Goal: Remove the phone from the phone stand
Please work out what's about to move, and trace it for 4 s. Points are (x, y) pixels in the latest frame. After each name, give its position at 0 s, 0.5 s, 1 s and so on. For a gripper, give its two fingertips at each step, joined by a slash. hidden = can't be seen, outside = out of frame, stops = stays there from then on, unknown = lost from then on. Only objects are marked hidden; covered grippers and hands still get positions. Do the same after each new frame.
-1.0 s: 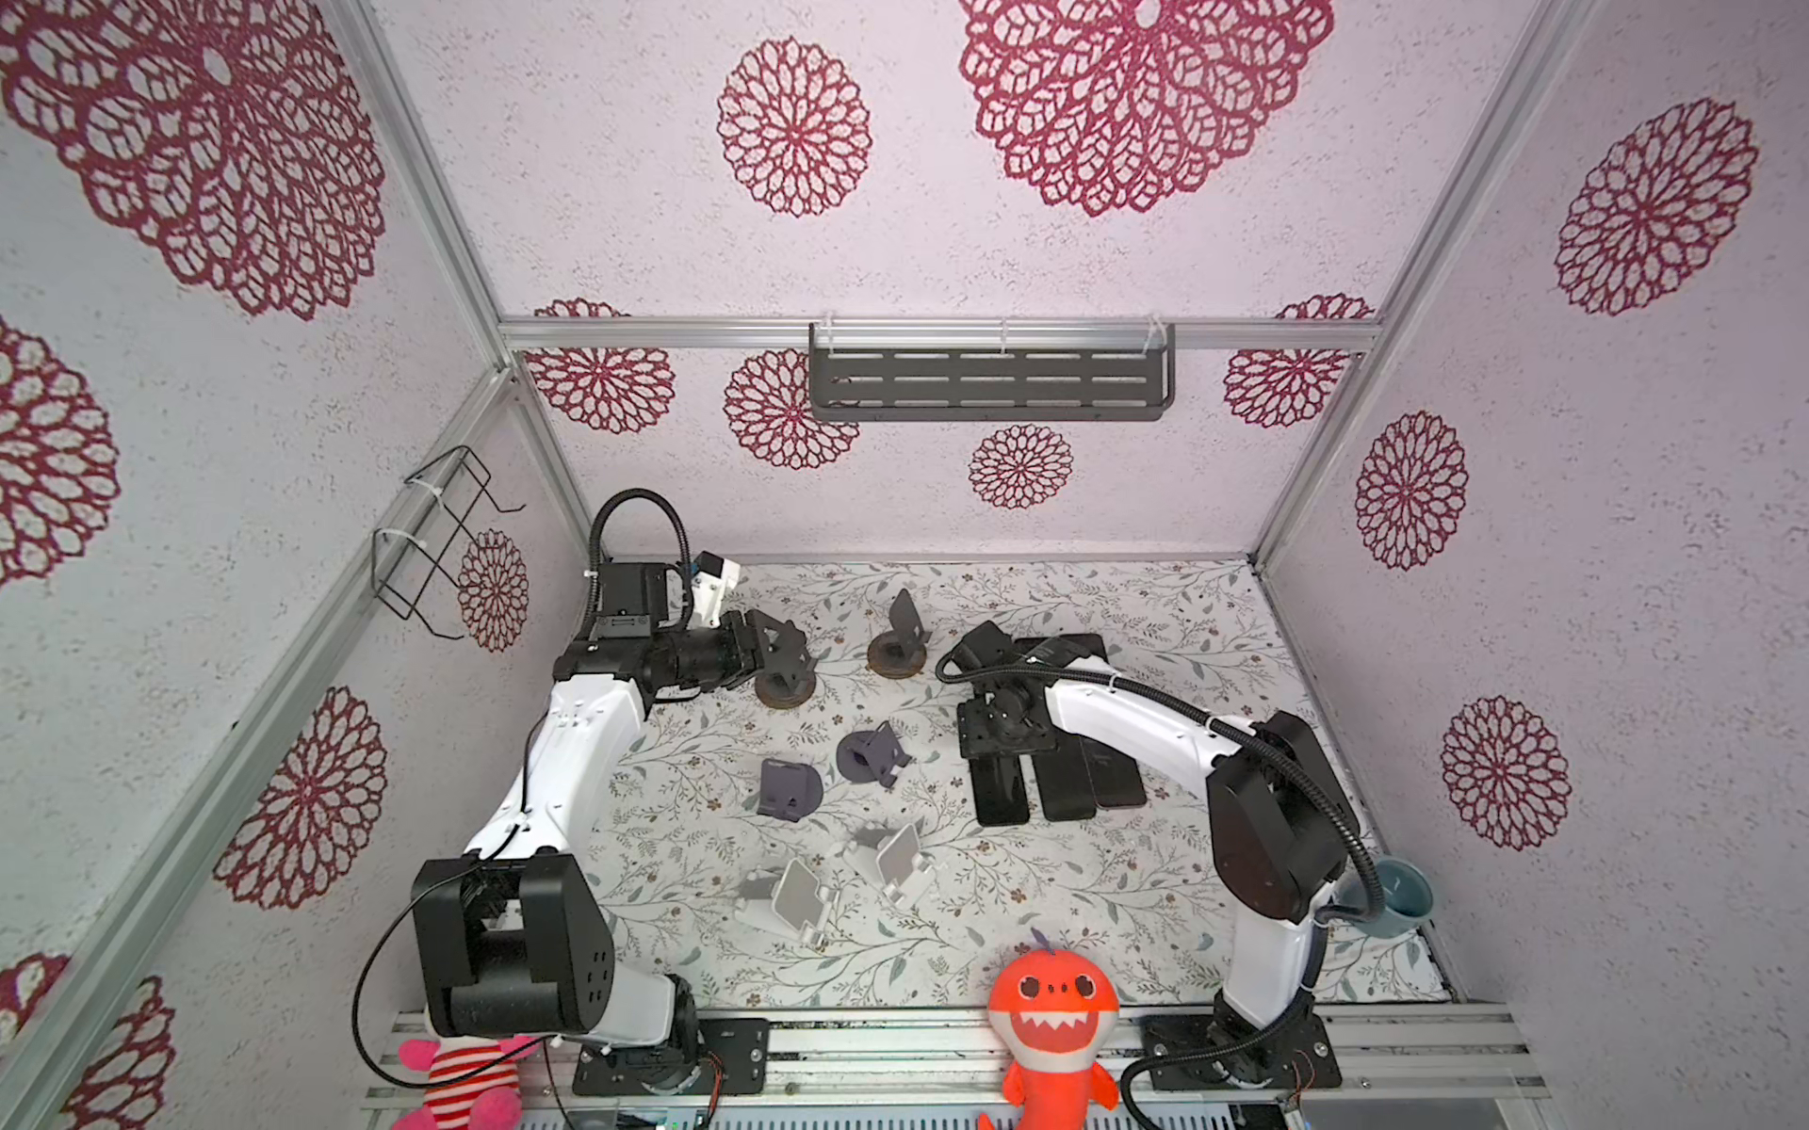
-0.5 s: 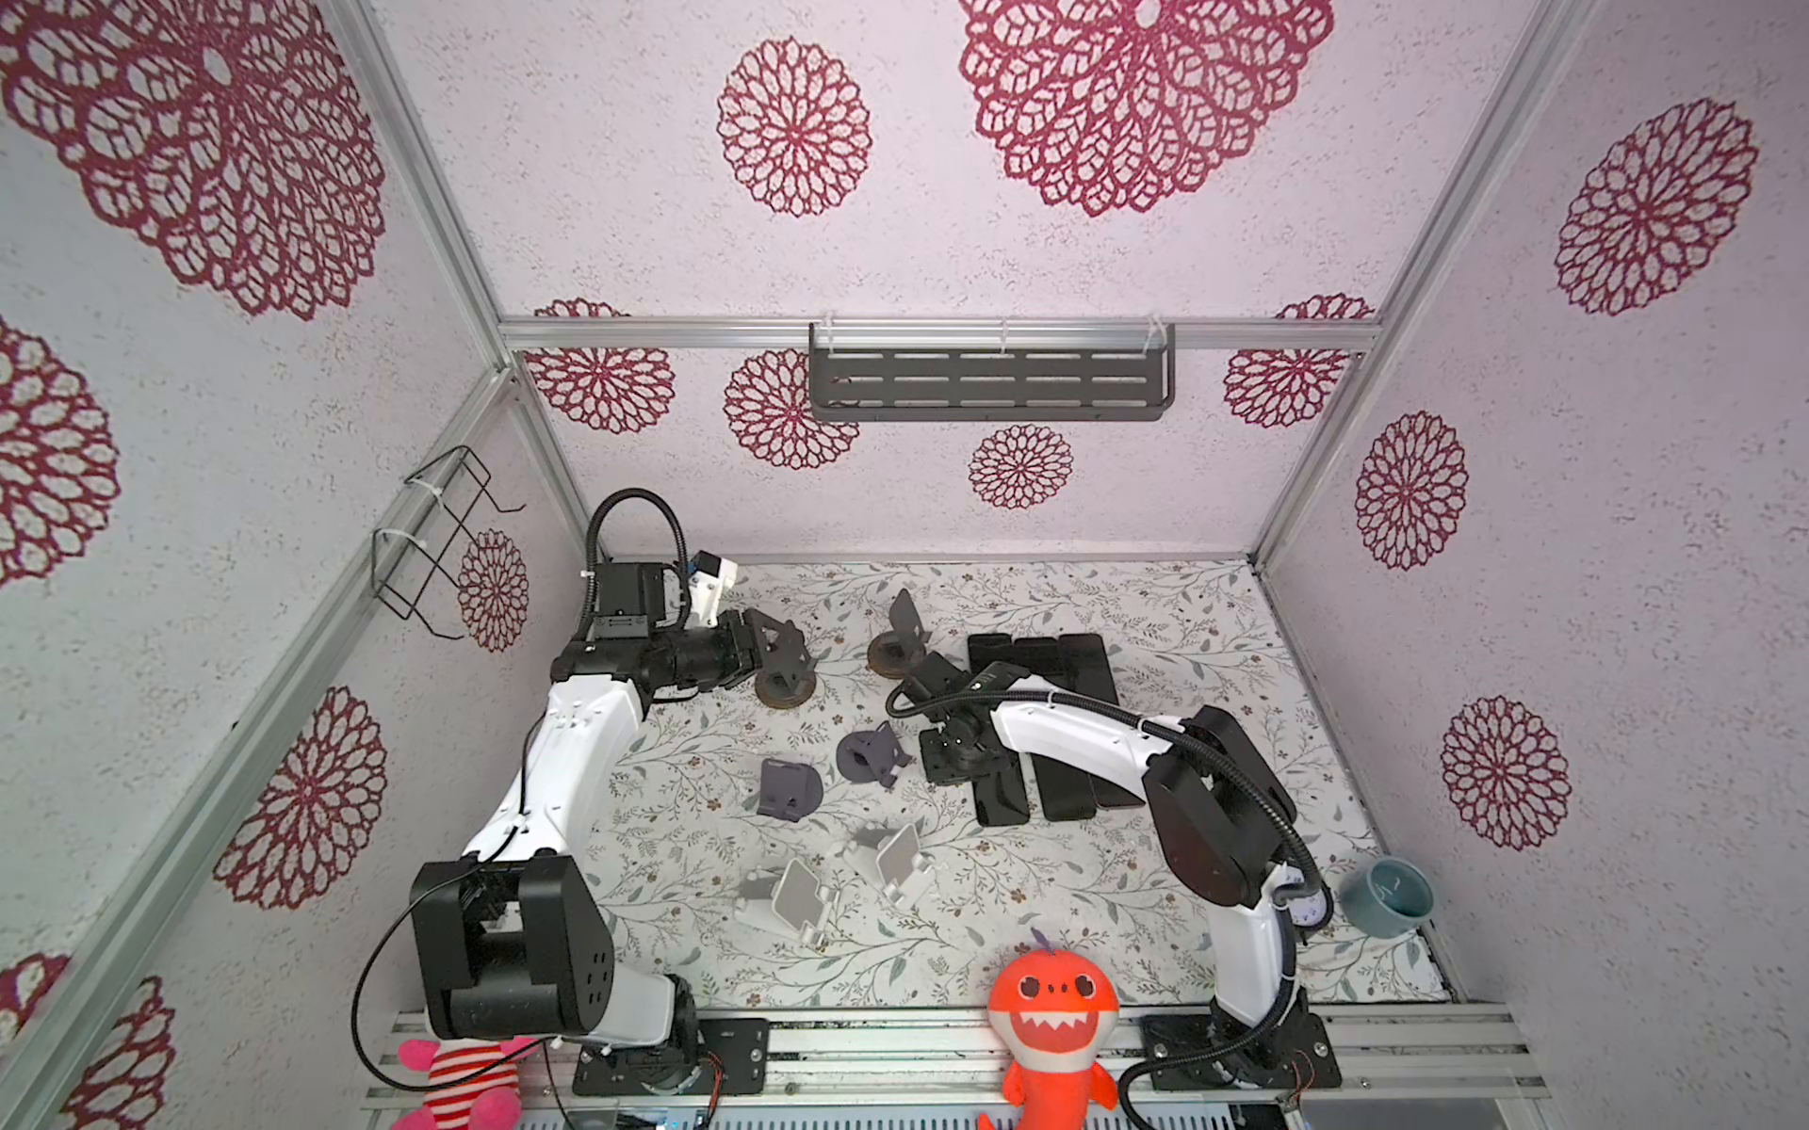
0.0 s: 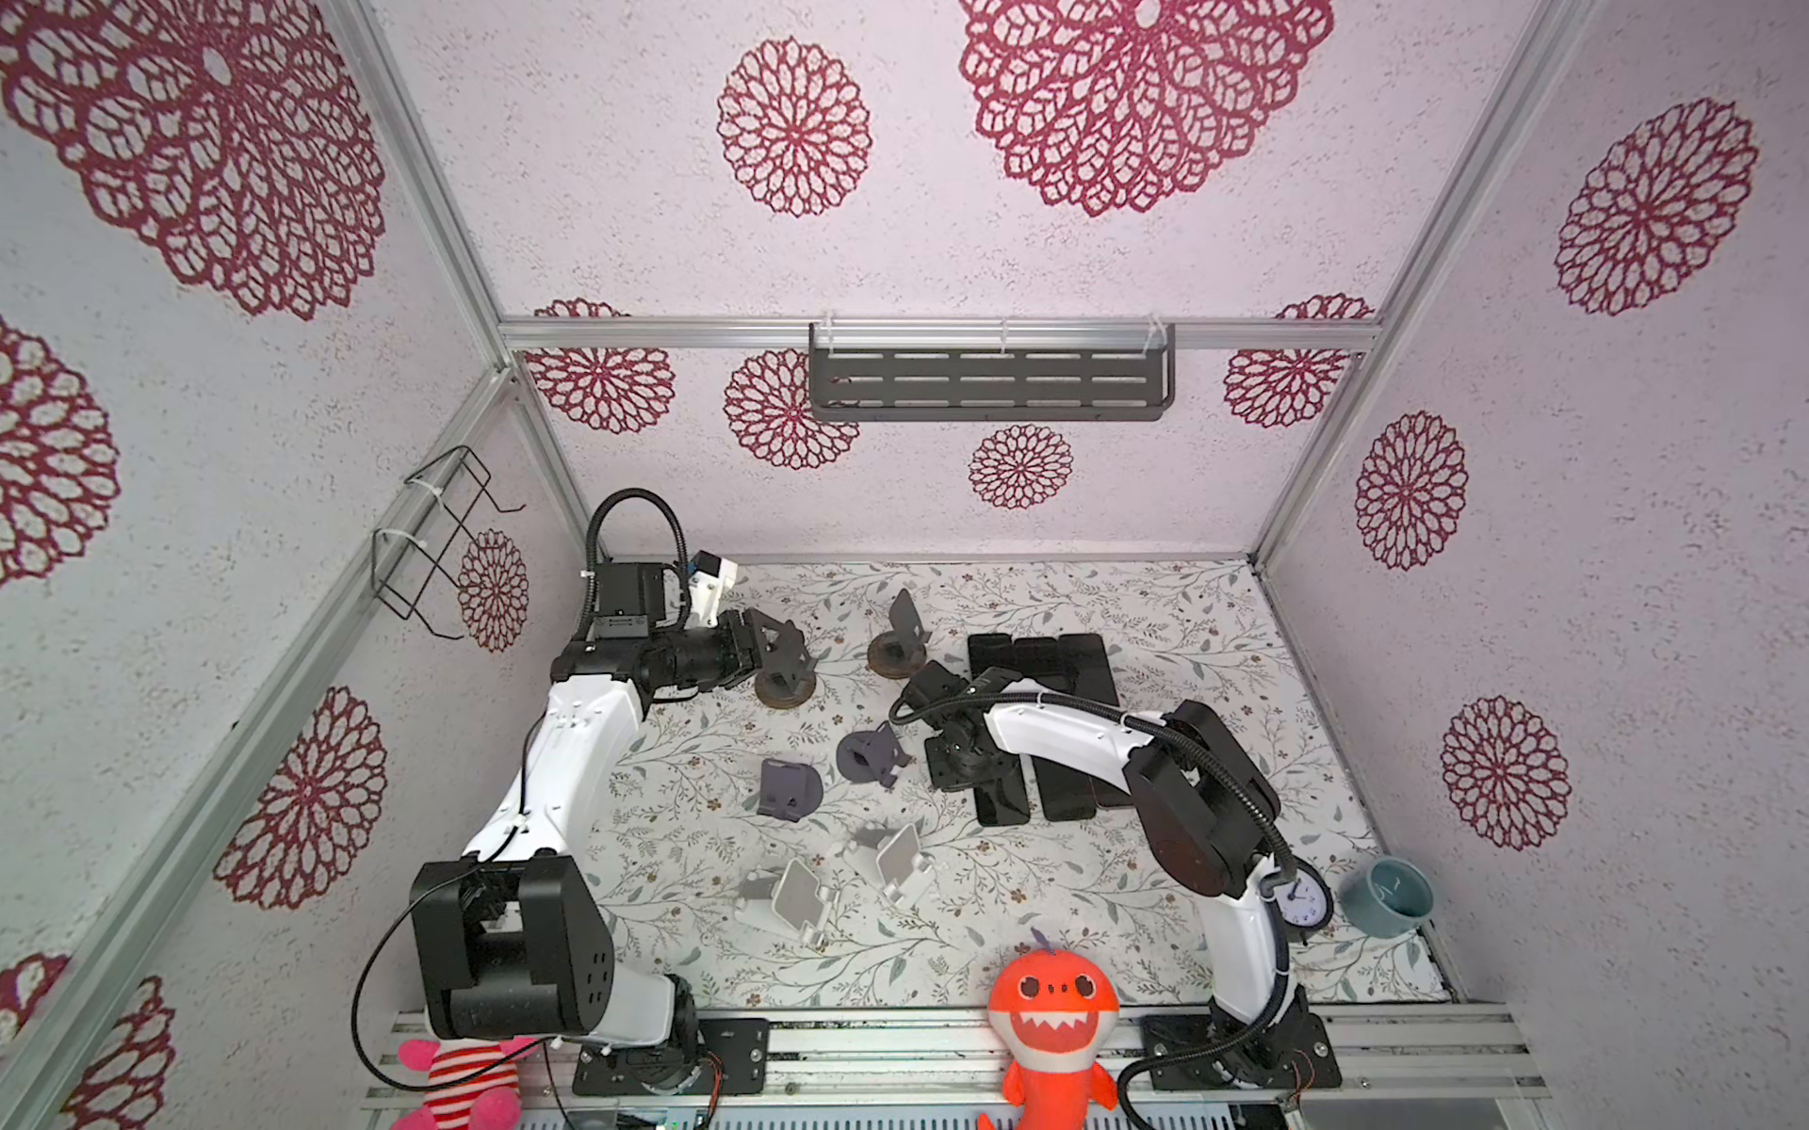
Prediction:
robot's left gripper: (780, 651)/(801, 637) (780, 651)/(801, 637) (776, 651)/(800, 636) (718, 647)/(763, 631) (595, 753)/(670, 722) (608, 729)/(681, 706) (616, 705)/(686, 685) stops
robot's right gripper: (957, 778)/(971, 776) (968, 775)/(983, 773) (956, 756)/(1000, 747) (1073, 694)/(1147, 692) (1162, 724)/(1237, 735) (1162, 710)/(1237, 722) (1182, 712)/(1259, 729) stops

